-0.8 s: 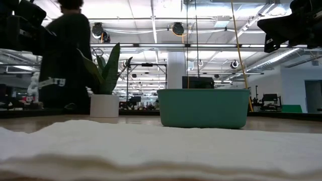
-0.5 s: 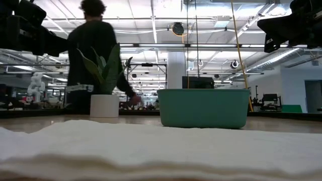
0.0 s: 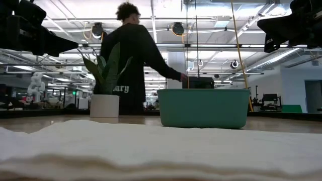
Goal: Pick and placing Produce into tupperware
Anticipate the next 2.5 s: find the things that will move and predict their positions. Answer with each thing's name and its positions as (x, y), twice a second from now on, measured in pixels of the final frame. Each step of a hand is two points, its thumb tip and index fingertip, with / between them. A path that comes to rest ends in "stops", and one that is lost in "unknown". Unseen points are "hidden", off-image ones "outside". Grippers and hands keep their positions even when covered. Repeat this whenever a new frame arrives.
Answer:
person's hand: (186, 80)/(189, 80) outside outside outside (264, 108)/(268, 110) outside

